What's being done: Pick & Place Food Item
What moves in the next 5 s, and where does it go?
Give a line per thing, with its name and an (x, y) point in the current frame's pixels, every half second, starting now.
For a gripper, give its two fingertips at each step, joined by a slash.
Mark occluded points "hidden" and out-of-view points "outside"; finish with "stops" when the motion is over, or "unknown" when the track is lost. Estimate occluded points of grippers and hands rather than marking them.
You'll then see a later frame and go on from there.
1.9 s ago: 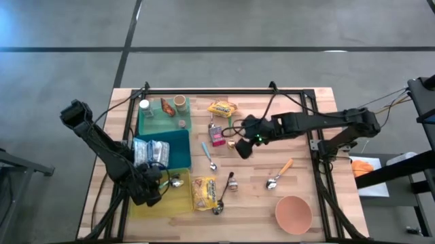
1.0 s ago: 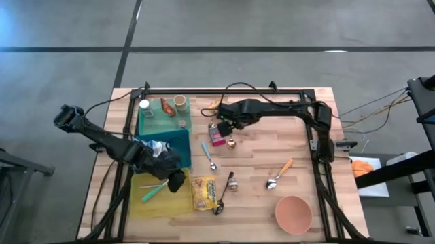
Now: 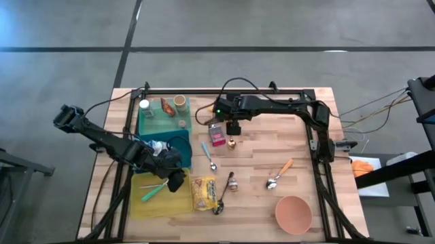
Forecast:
yellow snack bag: (222, 108) (222, 108) (222, 108) (222, 108) (224, 110) (225, 121) (228, 136) (229, 147) (229, 151) stops
robot's left gripper: (184, 173)/(186, 176) (184, 173)/(186, 176) (184, 172)/(186, 175) (184, 172)/(186, 175) (185, 171)/(187, 175) (186, 152)/(188, 156) (193, 137)/(198, 147) (206, 133)/(208, 150) (211, 137)/(212, 153) (212, 143)/(212, 149) (212, 150)/(212, 151)
robot's right gripper: (229, 120)/(230, 108) (226, 122)/(225, 110) (227, 119)/(227, 114) (228, 116)/(228, 116) (229, 112)/(229, 112) (226, 122)/(226, 122) (231, 136)/(231, 136) (234, 140)/(234, 140) (233, 145)/(233, 145) stops

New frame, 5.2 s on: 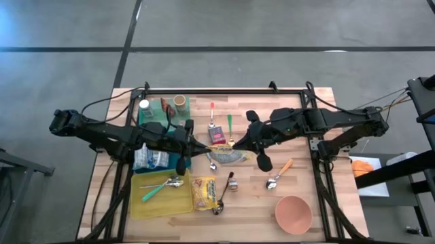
yellow snack bag: (229, 155) (217, 158) (202, 155) (188, 152) (178, 146) (172, 145) (169, 147) (170, 150) stops
robot's left gripper: (212, 150)/(212, 151) (211, 153)/(211, 154) (194, 151)/(194, 151) (181, 147)/(181, 147) (174, 143)/(174, 143) (168, 141)/(168, 141) (167, 147)/(167, 147) (163, 155)/(163, 155) (159, 157)/(167, 159) (167, 151)/(176, 155) (175, 149)/(182, 154)
robot's right gripper: (233, 148)/(233, 148) (235, 153)/(234, 146) (235, 157)/(233, 142) (237, 157)/(236, 141) (239, 158)/(238, 142) (239, 158)/(238, 142) (239, 158)/(238, 142) (240, 158)/(239, 143) (239, 156)/(239, 141) (251, 164)/(256, 153) (275, 180)/(273, 166)

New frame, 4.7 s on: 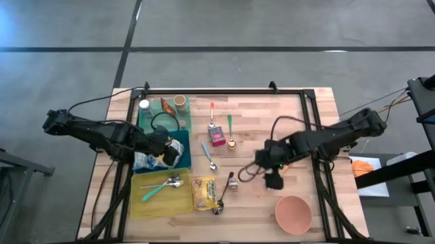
orange-handled spoon: (279, 174) (279, 174) (279, 174) (279, 174) (279, 174) (277, 176) (269, 178) (258, 179) stops
robot's left gripper: (172, 149)/(179, 154) (178, 149)/(184, 154) (179, 150)/(186, 154) (179, 150)/(185, 154) (178, 150)/(185, 154) (178, 150)/(185, 154) (185, 145)/(192, 149) (198, 146)/(204, 151) (197, 148)/(202, 153) stops
robot's right gripper: (263, 178)/(263, 164) (278, 177)/(275, 164) (280, 178)/(276, 167) (280, 177)/(278, 171) (281, 177)/(278, 171) (278, 175)/(278, 174) (272, 177)/(272, 176) (262, 168)/(262, 168) (263, 180)/(263, 179) (261, 184)/(260, 176) (258, 182)/(257, 180)

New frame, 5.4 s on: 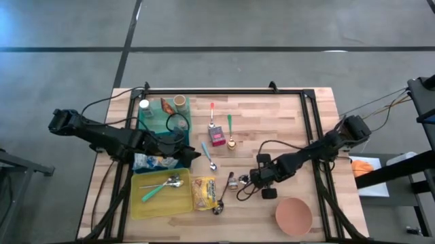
orange-handled spoon: (254, 179) (251, 174) (248, 160) (238, 138) (221, 127) (215, 127) (213, 127) (211, 128) (199, 132) (184, 155) (172, 176)
robot's left gripper: (195, 149)/(201, 155) (196, 149)/(202, 154) (201, 145)/(206, 151) (207, 138)/(210, 145) (215, 134)/(216, 143) (225, 135)/(226, 145) (228, 131)/(229, 141) (228, 138)/(228, 139) (212, 143)/(212, 144) (182, 170)/(182, 171) (163, 193)/(163, 194)
robot's right gripper: (258, 180)/(258, 179) (253, 176)/(253, 175) (250, 166)/(250, 165) (239, 140)/(239, 138) (219, 128)/(219, 127) (215, 127)/(215, 126) (213, 127)/(214, 126) (213, 129)/(214, 127) (216, 130)/(219, 122) (235, 124)/(238, 116) (244, 139)/(247, 132)

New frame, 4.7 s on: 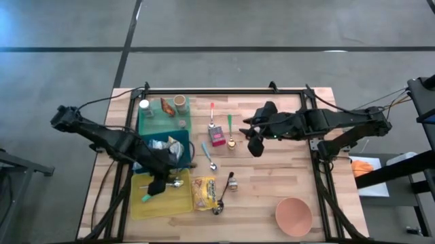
orange-handled spoon: (179, 167) (167, 182) (166, 182) (165, 186) (165, 183) (163, 179) (166, 184) (167, 190) (166, 194) (165, 197) (165, 199)
robot's left gripper: (173, 181)/(173, 182) (159, 197)/(158, 198) (150, 198)/(150, 199) (148, 204)/(148, 205) (150, 194)/(150, 195) (151, 188)/(152, 189) (152, 195)/(152, 196) (151, 201)/(151, 202) (152, 207)/(153, 207) stops
robot's right gripper: (240, 129)/(243, 122) (245, 143)/(248, 135) (244, 147)/(246, 139) (244, 147)/(246, 139) (244, 147)/(246, 139) (244, 147)/(246, 139) (244, 147)/(246, 139) (244, 149)/(246, 141) stops

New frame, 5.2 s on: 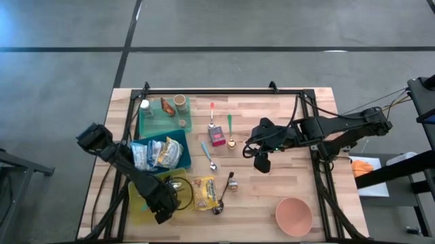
robot's left gripper: (154, 207)/(154, 208) (150, 208)/(150, 209) (150, 208)/(151, 209) (148, 206)/(152, 213) (153, 202)/(159, 211) (171, 179)/(177, 187) (175, 166)/(180, 175) (172, 163)/(176, 173) (173, 163)/(176, 173) (173, 161)/(175, 171) (172, 159)/(172, 170)
robot's right gripper: (244, 152)/(246, 144) (245, 152)/(246, 144) (245, 152)/(246, 144) (245, 152)/(247, 144) (246, 156)/(247, 148) (241, 167)/(247, 163) (232, 185)/(239, 184) (232, 187)/(239, 185) (228, 188)/(240, 185) stops

